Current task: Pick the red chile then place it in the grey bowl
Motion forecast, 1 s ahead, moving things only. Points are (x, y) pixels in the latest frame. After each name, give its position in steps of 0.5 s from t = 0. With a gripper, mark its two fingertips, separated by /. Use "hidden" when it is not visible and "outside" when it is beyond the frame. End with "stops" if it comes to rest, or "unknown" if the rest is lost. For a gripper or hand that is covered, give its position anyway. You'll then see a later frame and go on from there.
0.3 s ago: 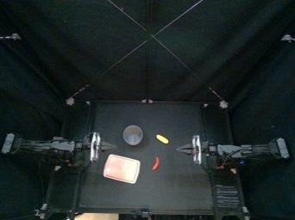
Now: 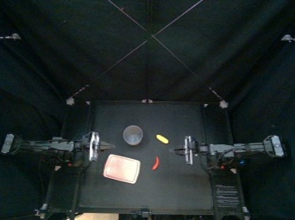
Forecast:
right gripper: (169, 150)/(169, 152) (157, 158)/(159, 168) (156, 163)/(158, 168)

